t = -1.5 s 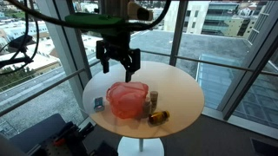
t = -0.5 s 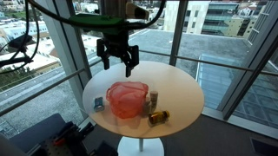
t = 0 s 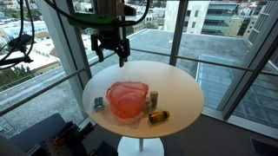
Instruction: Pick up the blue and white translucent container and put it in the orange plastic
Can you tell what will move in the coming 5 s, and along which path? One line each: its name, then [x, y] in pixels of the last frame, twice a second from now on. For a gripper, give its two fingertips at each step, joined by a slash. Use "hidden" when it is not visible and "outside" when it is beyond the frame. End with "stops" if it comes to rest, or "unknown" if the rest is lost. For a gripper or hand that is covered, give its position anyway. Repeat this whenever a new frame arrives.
gripper: [121, 67]/[102, 63] [117, 66]/[99, 64] [116, 66]/[97, 64] [109, 66]/[91, 67] [105, 78]/[87, 80] [104, 85]/[87, 86] [101, 90]/[85, 91] [101, 93]/[85, 94] [101, 94]/[86, 96] [103, 95]/[89, 97] [105, 97]/[91, 99]

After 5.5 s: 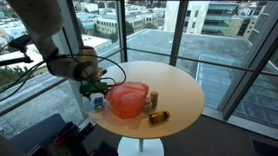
blue and white translucent container: [99, 104] [99, 103] [98, 97] [99, 91] [102, 84] [109, 81] [115, 81] [122, 85] [121, 91] [119, 95] [122, 94]
gripper: [104, 99]/[91, 100] [103, 99]/[93, 100] [102, 94]/[93, 95] [103, 87]/[93, 88] [108, 81]/[97, 81] [115, 77]/[105, 77] [121, 77]/[111, 77] [129, 82]/[119, 81] [129, 89]/[119, 86] [128, 93]/[119, 89] [130, 93]/[122, 89]

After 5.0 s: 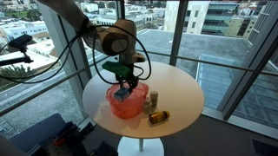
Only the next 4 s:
blue and white translucent container: [122, 94] [123, 92] [124, 94] [124, 97] [125, 99] [126, 101] stops
gripper: [130, 93]/[122, 89] [131, 91]/[123, 87] [132, 93]/[124, 89] [131, 96]/[124, 92] [132, 98]/[125, 94] [133, 99]/[124, 95] [131, 97]/[120, 92] [128, 91]/[115, 87] [126, 85]/[113, 81]

